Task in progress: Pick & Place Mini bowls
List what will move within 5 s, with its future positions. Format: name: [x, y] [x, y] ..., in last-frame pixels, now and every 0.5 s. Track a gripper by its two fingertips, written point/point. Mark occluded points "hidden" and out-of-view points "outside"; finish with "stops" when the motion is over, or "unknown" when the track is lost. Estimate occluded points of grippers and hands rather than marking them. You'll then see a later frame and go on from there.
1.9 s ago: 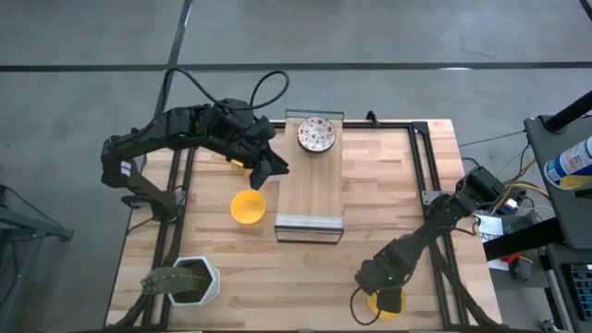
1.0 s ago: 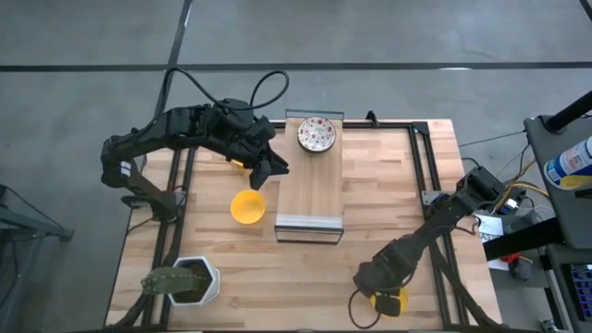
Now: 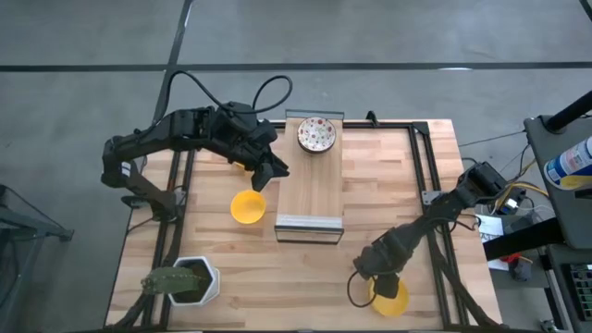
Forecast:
yellow mini bowl: [388, 298] [383, 299] [373, 285] [353, 250] [332, 221] [310, 193] stops
robot's left gripper: [287, 166]/[289, 171] [287, 166]/[289, 171] [287, 166]/[289, 171] [287, 166]/[289, 171] [287, 166]/[289, 171] [284, 167]/[285, 171] [280, 169]/[281, 174] [280, 169]/[281, 174] [277, 171]/[278, 176] [264, 182]/[267, 187] [249, 210]/[252, 214]
robot's right gripper: [390, 283]/[392, 274] [389, 283]/[389, 283] [383, 281]/[383, 281] [366, 227]/[366, 227] [339, 178]/[339, 178] [322, 177]/[322, 177] [323, 184]/[323, 184] [326, 182]/[326, 182] [324, 183]/[329, 180] [343, 162]/[349, 159] [346, 144]/[352, 140]

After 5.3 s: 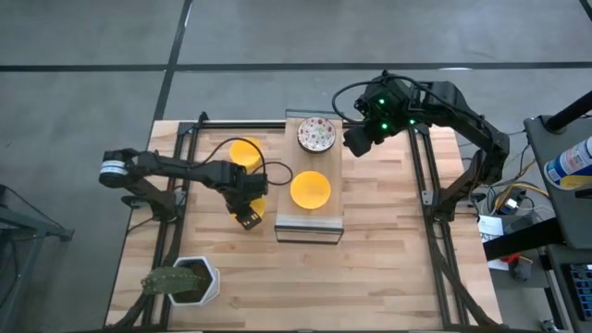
yellow mini bowl: [248, 206] [248, 206] [249, 207] [249, 208] [247, 209] [245, 208] [242, 208] [249, 198] [274, 170] [310, 167] [313, 186]
robot's left gripper: [246, 216]/[249, 220] [252, 222]/[253, 227] [251, 215]/[253, 220] [248, 220]/[250, 225] [245, 223]/[245, 228] [248, 222]/[247, 228] [247, 224]/[247, 224] [241, 216]/[241, 216] [268, 187]/[268, 187] [306, 183]/[306, 183] [308, 202]/[308, 202]
robot's right gripper: [344, 145]/[349, 141] [343, 145]/[348, 142] [343, 145]/[348, 142] [343, 145]/[347, 142] [342, 144]/[347, 142] [342, 144]/[346, 141] [340, 143]/[344, 140] [340, 142]/[344, 139] [341, 140]/[344, 136] [349, 140]/[352, 136] [360, 136]/[364, 131]

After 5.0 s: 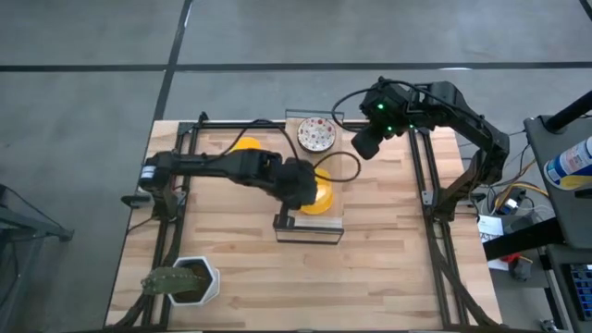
robot's left gripper: [307, 203]/[307, 203] [304, 203]/[304, 203] [302, 204]/[302, 204] [304, 196]/[302, 202] [283, 167]/[284, 174] [255, 137]/[259, 141] [251, 143]/[255, 147] [250, 160]/[253, 164] [246, 162]/[249, 166] [247, 158]/[249, 162] [248, 154]/[251, 158]

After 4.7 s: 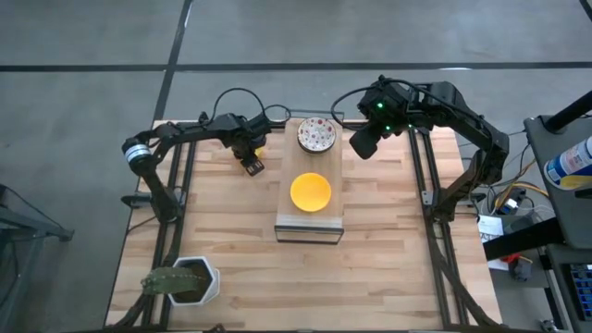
yellow mini bowl: [246, 148] [242, 147] [238, 145] [235, 137] [248, 130] [278, 148] [299, 170] [312, 185] [312, 187] stops
robot's left gripper: [248, 156]/[250, 160] [247, 156]/[249, 160] [248, 158]/[248, 158] [245, 145]/[245, 145] [253, 141]/[253, 141] [278, 162]/[278, 162] [297, 186]/[297, 186] [301, 204]/[301, 204] [302, 204]/[302, 204] [302, 199]/[300, 204] [310, 191]/[309, 198]

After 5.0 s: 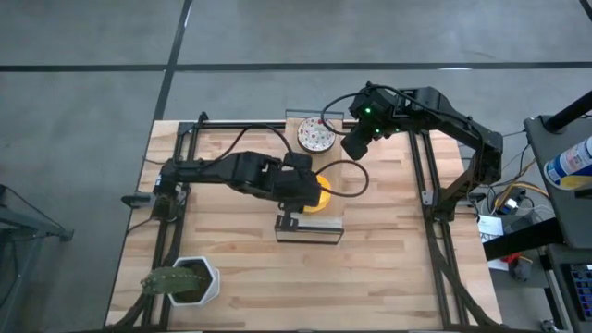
robot's left gripper: [310, 191]/[309, 198] [309, 201]/[308, 208] [312, 196]/[311, 203] [300, 185]/[300, 185] [284, 170]/[284, 170] [252, 161]/[252, 161] [242, 166]/[242, 166] [237, 176]/[237, 176] [233, 180]/[233, 180] stops
robot's right gripper: [350, 134]/[355, 130] [350, 134]/[355, 130] [351, 135]/[355, 130] [352, 143]/[352, 143] [343, 140]/[343, 140] [364, 145]/[364, 145] [365, 168]/[365, 168] [363, 187]/[363, 187] [367, 194]/[367, 194] [367, 200]/[367, 200] [367, 204]/[367, 204]

